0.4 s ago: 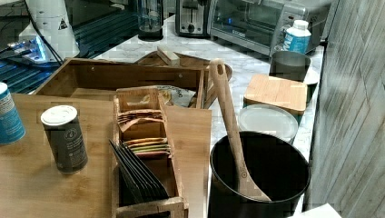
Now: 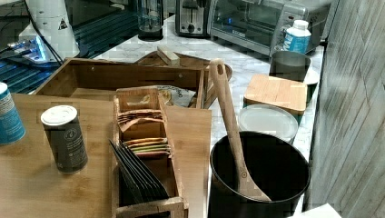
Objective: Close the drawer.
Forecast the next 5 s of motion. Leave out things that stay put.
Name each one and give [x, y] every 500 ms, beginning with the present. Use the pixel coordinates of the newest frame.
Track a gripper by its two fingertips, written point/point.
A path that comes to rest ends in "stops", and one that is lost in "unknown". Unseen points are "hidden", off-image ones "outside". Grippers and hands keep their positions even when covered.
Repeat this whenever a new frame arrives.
wooden drawer: [123, 89] [123, 89] [123, 89] [123, 89] [123, 89] [123, 89] [123, 89] [123, 89] [123, 90] [122, 91] [117, 104]
black robot gripper: outside outside outside outside outside [160, 64]/[161, 62] [155, 66]/[156, 63] [149, 67]/[150, 65] [146, 69]/[148, 67] [144, 71]/[145, 68] [143, 82]/[143, 79]

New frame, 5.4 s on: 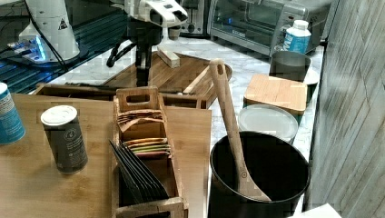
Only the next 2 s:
black robot gripper: [142, 93]/[143, 90] [138, 99]/[139, 95] [134, 105]/[135, 101] [132, 99]/[133, 96] [131, 96]/[132, 93]

